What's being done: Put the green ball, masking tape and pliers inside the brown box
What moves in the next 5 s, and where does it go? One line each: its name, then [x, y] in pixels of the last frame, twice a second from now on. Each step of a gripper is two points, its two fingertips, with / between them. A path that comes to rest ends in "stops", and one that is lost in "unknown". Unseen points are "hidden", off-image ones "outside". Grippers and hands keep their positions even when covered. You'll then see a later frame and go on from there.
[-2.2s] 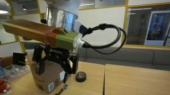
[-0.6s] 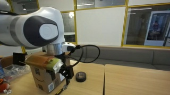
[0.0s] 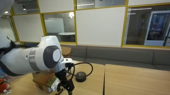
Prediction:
gripper: [70, 94]/[60, 91] outside/[68, 94] outside outside outside outside outside outside outside [83, 88]/[75, 84] [81, 69]/[72, 67]

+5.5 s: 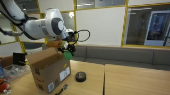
green ball: [68, 55] [60, 55] [52, 56] [47, 56] hidden hidden hidden hidden hidden hidden hidden
gripper: [73, 55]/[65, 55] [62, 50]/[54, 50] [55, 53]/[48, 52] [51, 60]/[44, 59] [50, 67]/[42, 65] [53, 64]/[45, 62] [64, 52]/[56, 52] [76, 51]/[67, 51] [82, 66]/[72, 64] [82, 75]/[74, 73] [83, 75]/[76, 72]

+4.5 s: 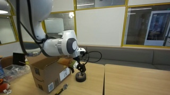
black tape roll: [81, 77] [81, 77] [81, 77] [81, 77] [81, 77] [81, 77] [81, 77] [81, 76] [81, 74] [83, 67] [80, 59]
gripper: [82, 75]/[74, 73] [83, 75]/[76, 72] [84, 76]/[77, 73] [84, 77]/[78, 74] [86, 79]/[80, 76] [87, 81]/[81, 78] [87, 81]/[82, 79] [85, 81]/[83, 80] [86, 78]/[84, 77] [88, 70]/[86, 69] [88, 61]/[86, 60]

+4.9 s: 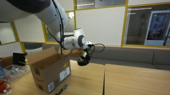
black tape roll: [83, 61] [74, 52] [64, 43] [51, 45] [43, 53] [40, 62] hidden hidden hidden hidden hidden
brown cardboard box: [50, 70] [50, 70] [50, 70] [50, 70] [50, 70] [49, 70] [47, 72] stops
gripper: [89, 63]/[86, 63] [85, 51]/[83, 51] [72, 42]/[69, 42] [57, 45]/[55, 45] [48, 56]/[46, 55] [46, 65]/[44, 64] [48, 68]/[41, 65] [52, 63]/[45, 61] [62, 55]/[54, 54] [68, 62]/[59, 60] [65, 82]/[56, 77]

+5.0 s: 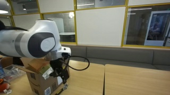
brown cardboard box: [46, 73] [46, 73] [46, 73] [46, 73] [46, 73] [46, 73] [44, 73] [42, 73] [41, 72] stops
gripper: [65, 82]/[56, 77] outside/[57, 87] outside/[61, 88] [71, 94]/[63, 87] [67, 88]/[60, 83] [62, 85]/[56, 79] [57, 84]/[51, 77] [53, 88]/[47, 81] [56, 93]/[48, 88] [61, 91]/[53, 88] [65, 92]/[57, 89]

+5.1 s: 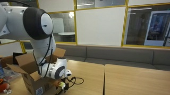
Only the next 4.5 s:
black and yellow wrench: [61, 90] [61, 90] [61, 90] [62, 90] [64, 89] [66, 87] [70, 81] [73, 68] [66, 55] [58, 48]
gripper: [65, 92]/[57, 89] [65, 92]/[58, 89] [65, 93]/[58, 89] [64, 93]/[60, 91] [63, 92]/[61, 91] [66, 90]/[64, 89] [72, 82]/[70, 82] [75, 69]/[73, 69] [69, 55]/[66, 55] [57, 48]/[54, 48]

